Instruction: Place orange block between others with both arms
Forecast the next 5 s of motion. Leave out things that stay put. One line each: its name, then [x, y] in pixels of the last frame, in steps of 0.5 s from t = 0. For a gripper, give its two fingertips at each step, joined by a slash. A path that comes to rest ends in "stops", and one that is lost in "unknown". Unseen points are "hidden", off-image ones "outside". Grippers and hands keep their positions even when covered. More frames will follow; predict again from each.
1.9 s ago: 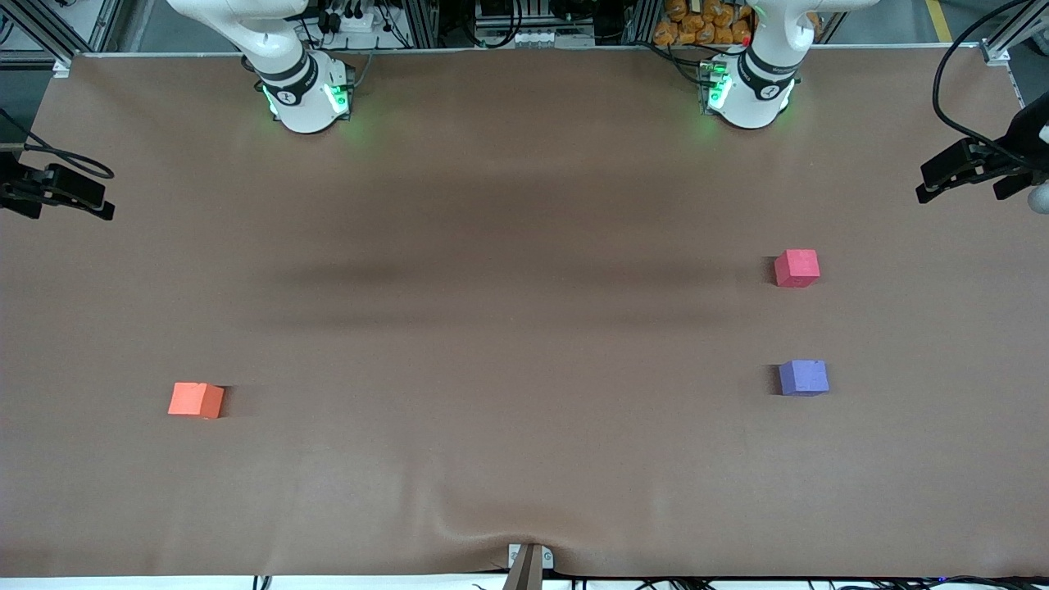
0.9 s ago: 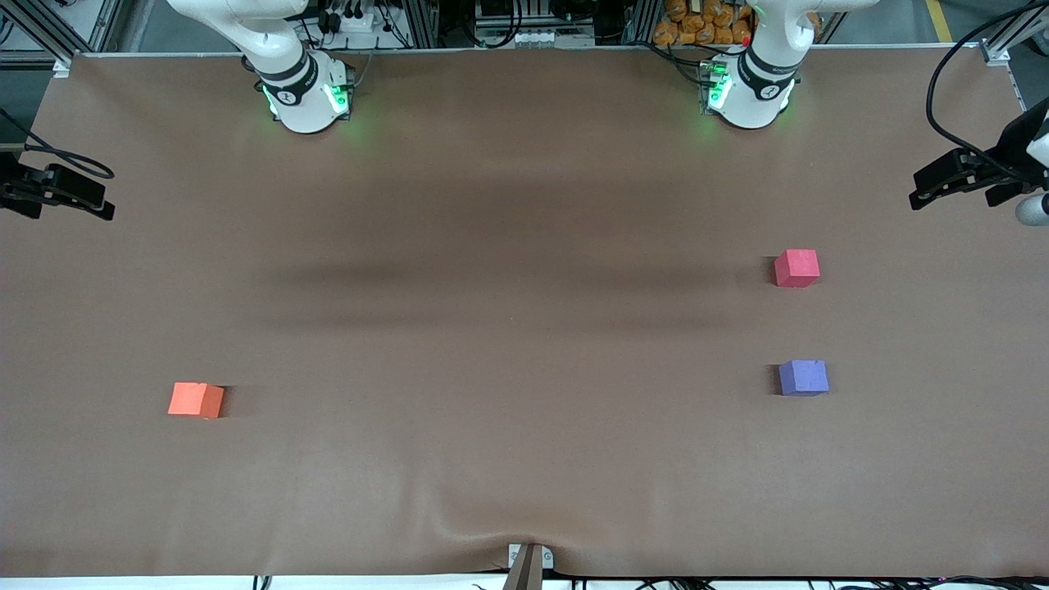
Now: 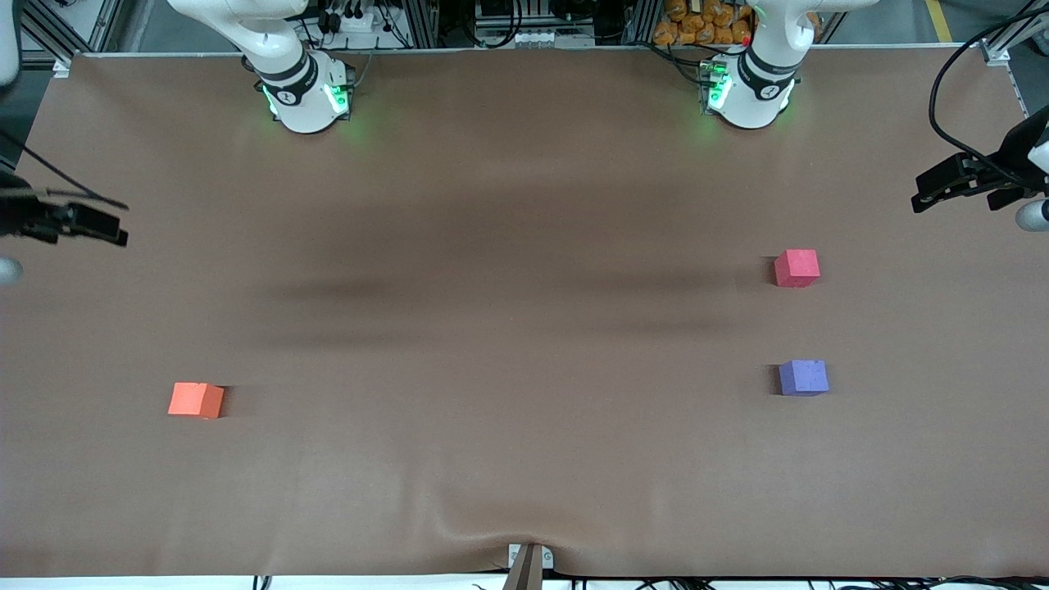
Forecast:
orange block: [197, 400] [197, 400] [197, 400] [197, 400] [197, 400] [197, 400] [197, 400] [206, 397] [251, 387] [353, 366] [476, 322]
robot's left gripper: [917, 208]/[987, 204] [917, 208]/[987, 204] [916, 208]/[986, 204] [916, 208]/[985, 205] [913, 208]/[983, 205] [911, 208]/[981, 205] [904, 214]/[973, 212] [900, 216]/[969, 214] stops
robot's right gripper: [59, 237]/[123, 240] [51, 303]/[108, 310] [95, 351]/[146, 358] [127, 392]/[175, 396] [156, 399]/[202, 399] [167, 404]/[212, 402] [177, 409]/[205, 407] [185, 406]/[214, 403] [229, 399]/[259, 390] [337, 379]/[363, 366] [461, 331]/[488, 320]

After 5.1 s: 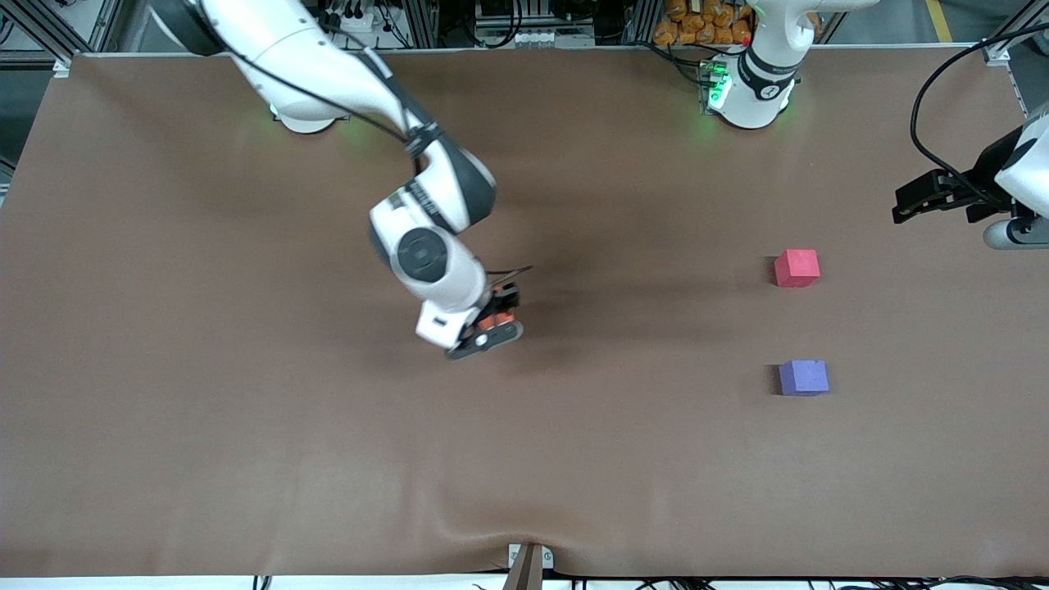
orange block: [495, 315] [517, 312] [529, 311] stops
robot's left gripper: [897, 218]/[965, 217] [896, 219]/[964, 217] [886, 224]/[953, 223] [881, 226]/[947, 225] [844, 242]/[908, 245] [721, 274]/[779, 285] [593, 288]/[646, 294] [531, 304]/[577, 306] [506, 309]/[549, 307] stops
robot's right gripper: [475, 324]/[502, 313] [498, 316]/[526, 314] [513, 320]/[540, 318] [507, 321]/[549, 318] [489, 326]/[536, 325] [397, 354]/[448, 357] [281, 375]/[336, 380] [194, 342]/[253, 346] [74, 292]/[140, 291] [19, 205]/[93, 206] [36, 199]/[101, 200]

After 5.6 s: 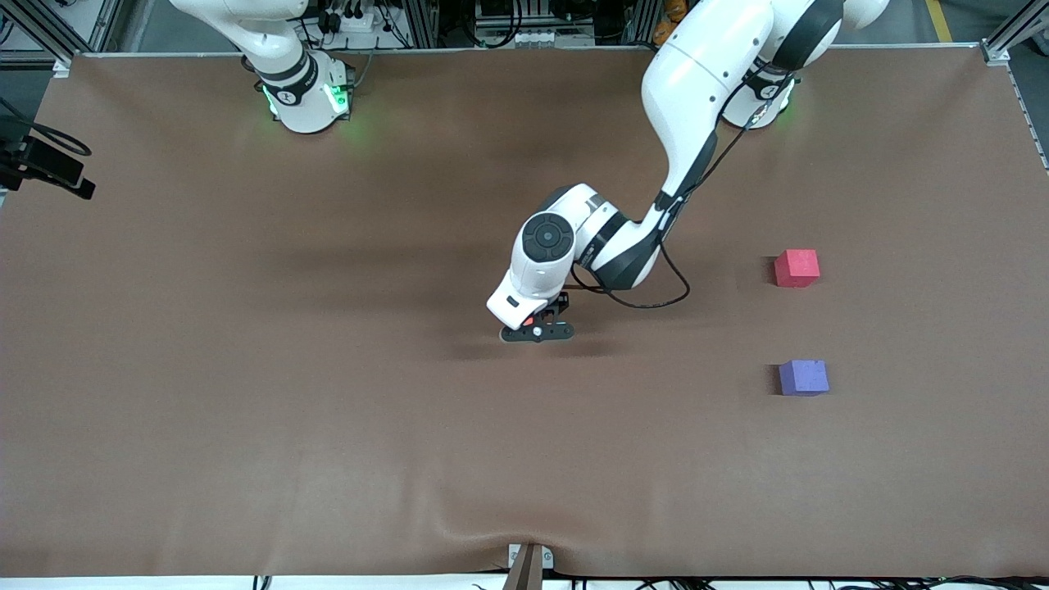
orange block: [531, 316] [588, 329] [706, 331] [808, 321] [839, 314] [851, 310] [848, 312] [831, 315] [814, 320] [811, 323] [804, 324]
robot's left gripper: [512, 316]/[538, 315] [564, 321]/[594, 318] [693, 325]/[727, 324] [795, 315]/[831, 315] [824, 310]/[858, 310] [833, 307]/[867, 307] [835, 308]/[866, 307] [818, 311]/[847, 311] [797, 317]/[824, 318] [800, 321]/[826, 322] [790, 321]/[815, 323]

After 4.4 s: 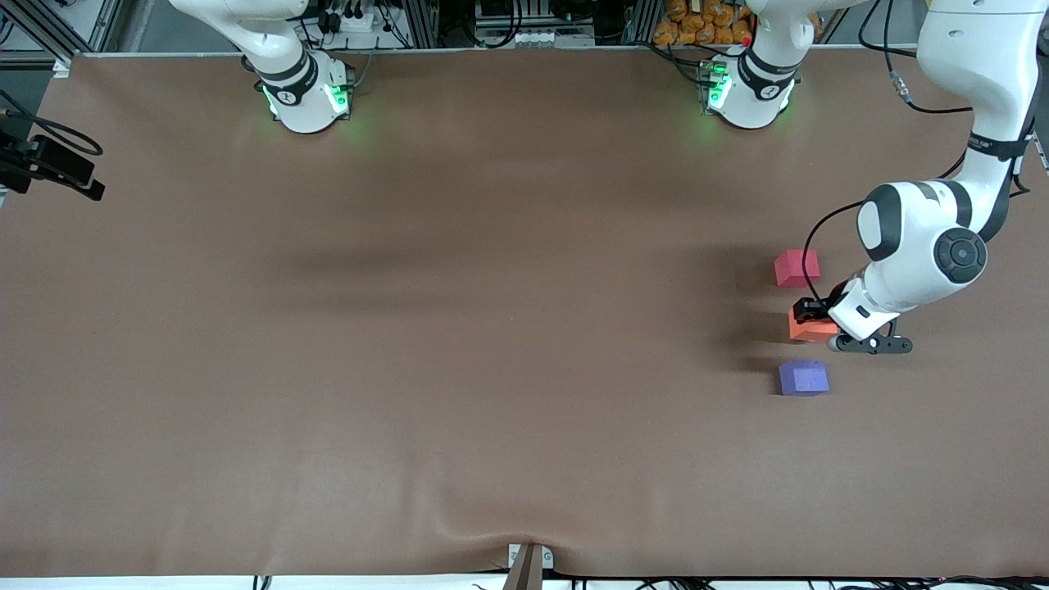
robot's left gripper: [800, 320]/[826, 321] [792, 321]/[817, 323] [789, 322]/[814, 323] [783, 321]/[824, 324] [808, 328]/[854, 331] [880, 308]/[938, 312] [926, 275]/[992, 277] [905, 250]/[973, 253] [882, 233]/[951, 237] [897, 231]/[966, 234] [895, 203]/[966, 206]

